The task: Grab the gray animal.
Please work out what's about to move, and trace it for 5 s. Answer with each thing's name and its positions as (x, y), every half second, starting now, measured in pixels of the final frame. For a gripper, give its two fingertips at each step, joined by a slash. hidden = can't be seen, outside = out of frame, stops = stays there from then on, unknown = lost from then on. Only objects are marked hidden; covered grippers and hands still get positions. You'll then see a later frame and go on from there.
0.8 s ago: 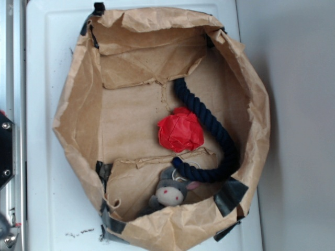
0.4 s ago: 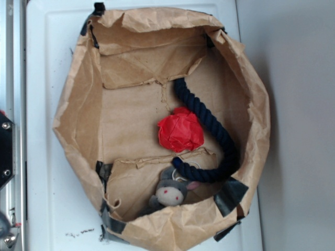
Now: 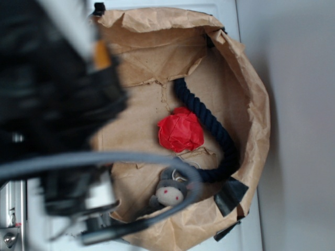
gray plush animal: (167, 196) (167, 196) (167, 196) (167, 196) (167, 196) (167, 196) (164, 196) (158, 198) (158, 200) stops
red crumpled paper ball: (181, 131) (181, 131) (181, 131) (181, 131) (181, 131) (181, 131) (181, 131) (180, 135) (177, 143) stops
navy blue rope: (210, 135) (210, 135) (210, 135) (210, 135) (210, 135) (210, 135) (210, 135) (209, 138) (208, 142) stops
brown paper bag: (163, 127) (163, 127) (163, 127) (163, 127) (163, 127) (163, 127) (164, 128) (161, 132) stops
black robot gripper: (86, 131)/(102, 196) (119, 82)/(146, 139) (138, 66)/(172, 115) (135, 101)/(171, 140) (133, 136)/(171, 166) (158, 154)/(198, 178) (157, 169)/(195, 189) (115, 186)/(148, 206) (109, 195)/(141, 216) (154, 155)/(184, 176) (150, 166)/(179, 185)

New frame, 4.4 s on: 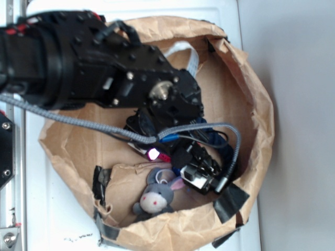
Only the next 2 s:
black robot gripper: (154, 153)/(185, 174) (151, 164)/(180, 183) (148, 174)/(175, 192) (144, 185)/(170, 201) (143, 182)/(166, 199)

